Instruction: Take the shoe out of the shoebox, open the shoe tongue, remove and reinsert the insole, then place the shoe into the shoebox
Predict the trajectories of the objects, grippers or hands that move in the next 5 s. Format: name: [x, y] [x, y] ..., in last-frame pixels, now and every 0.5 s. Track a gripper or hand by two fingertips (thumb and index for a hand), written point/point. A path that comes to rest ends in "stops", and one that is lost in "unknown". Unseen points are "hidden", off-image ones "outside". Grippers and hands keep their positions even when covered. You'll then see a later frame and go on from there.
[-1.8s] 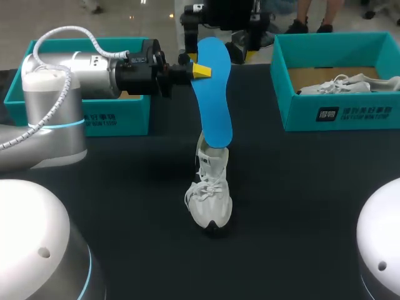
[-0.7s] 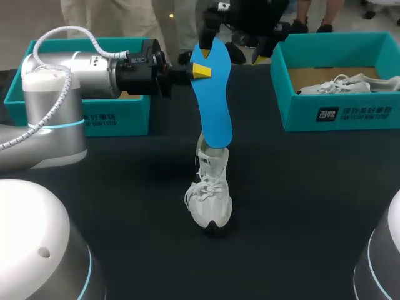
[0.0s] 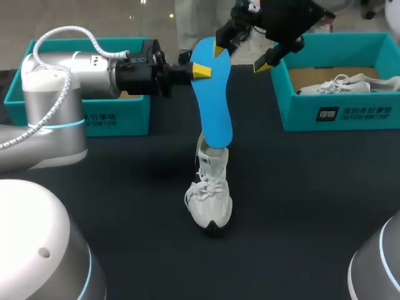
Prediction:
blue and black insole: [212, 91] [212, 91] [212, 91] [212, 91] [212, 91] [212, 91] [212, 91] [210, 85] [209, 83] [206, 74] [204, 69]
human hand: outside outside outside outside outside outside outside outside [372, 11]/[371, 19] [350, 50]/[346, 45] [349, 52]/[342, 48]
robot's left gripper: [210, 76]/[210, 74] [210, 76]/[210, 74] [210, 76]/[210, 74] [210, 76]/[210, 74] [210, 76]/[210, 74] [210, 76]/[210, 74] [210, 76]/[210, 74] [209, 73]/[209, 72] [208, 73]/[208, 73] [203, 67]/[203, 67] [202, 69]/[202, 70]
robot's right gripper: [216, 55]/[253, 67] [219, 54]/[251, 70] [232, 55]/[257, 75] [247, 58]/[263, 79] [248, 59]/[256, 81] [252, 65]/[256, 88] [254, 68]/[257, 91] stops

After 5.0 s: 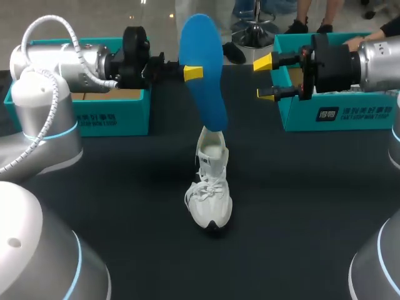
blue and black insole: [204, 69] [203, 71] [202, 73] [199, 73] [202, 78] [205, 76] [209, 78] [219, 76] [230, 72] stops
robot's left gripper: [202, 69]/[202, 70] [201, 76]/[201, 78] [201, 77]/[200, 79] [200, 74]/[200, 77] [202, 79]/[202, 82] [204, 78]/[204, 80] [207, 81]/[207, 82] [217, 79]/[217, 81] [228, 74]/[228, 76] stops
robot's right gripper: [254, 68]/[257, 92] [254, 68]/[257, 92] [254, 69]/[257, 92] [254, 68]/[257, 92] [253, 68]/[257, 92] [253, 68]/[257, 92] [253, 68]/[256, 92] [241, 64]/[247, 89] [232, 75]/[235, 90] [233, 75]/[236, 87] [234, 78]/[235, 86]

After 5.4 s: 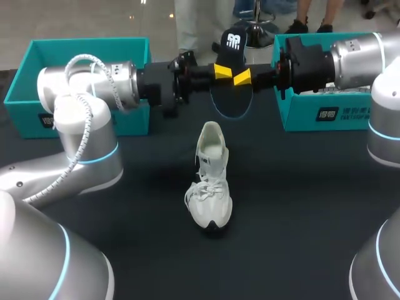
blue and black insole: [232, 76] [238, 76] [243, 74] [247, 73] [248, 73] [249, 72] [249, 68] [248, 57] [246, 47] [240, 45] [232, 45]
robot's left gripper: [230, 75]/[230, 79] [221, 63]/[220, 86] [193, 59]/[192, 83] [173, 72]/[169, 93] [157, 81]/[149, 98] [148, 86]/[137, 101] stops
robot's right gripper: [234, 83]/[234, 84] [239, 82]/[239, 84] [246, 80]/[246, 82] [250, 79]/[250, 81] [251, 80]/[252, 81] [252, 79]/[252, 81] [252, 78]/[253, 79] [250, 61]/[250, 61] [248, 58]/[248, 59] [251, 58]/[251, 58] [235, 60]/[236, 60]

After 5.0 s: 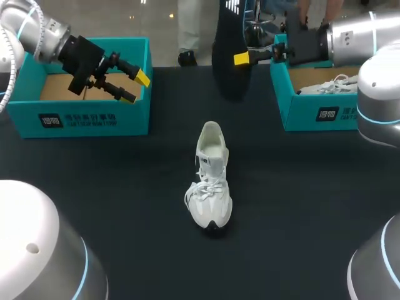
blue and black insole: [232, 45] [224, 49] [216, 53] [210, 65] [204, 78] [199, 92] [198, 97] [199, 100] [205, 94] [208, 103] [209, 112]
robot's right gripper: [235, 60]/[236, 60] [217, 69]/[217, 69] [216, 68]/[216, 68] [215, 80]/[215, 80] [209, 97]/[210, 97] [202, 108]/[202, 108] [200, 114]/[200, 114] [201, 116]/[201, 116] [207, 110]/[208, 110] [210, 117]/[211, 117] [211, 127]/[212, 127]

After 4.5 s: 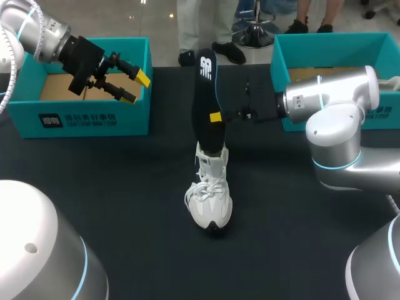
blue and black insole: [208, 103] [209, 112] [210, 121] [212, 126] [212, 125] [211, 130] [211, 135] [211, 136] [211, 141] [210, 145] [210, 147]
robot's right gripper: [210, 117]/[211, 117] [211, 127]/[212, 127] [211, 139]/[211, 139] [211, 140]/[214, 139] [213, 129]/[214, 129] [212, 138]/[212, 138] [212, 144]/[214, 143] [211, 133]/[214, 132] [208, 145]/[209, 145] [208, 140]/[212, 138] [208, 135]/[208, 135]

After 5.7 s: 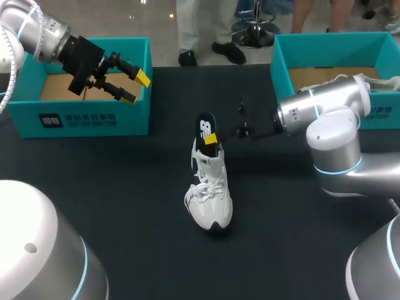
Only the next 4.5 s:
blue and black insole: [208, 156] [207, 158] [207, 164] [207, 166] [207, 168] [206, 171] [207, 171] stops
robot's right gripper: [204, 142]/[207, 142] [208, 133]/[208, 133] [205, 145]/[205, 145] [205, 141]/[207, 141] [205, 135]/[205, 135] [205, 143]/[205, 143] [204, 144]/[206, 144] [203, 139]/[207, 139] [202, 137]/[206, 136] [202, 131]/[208, 131]

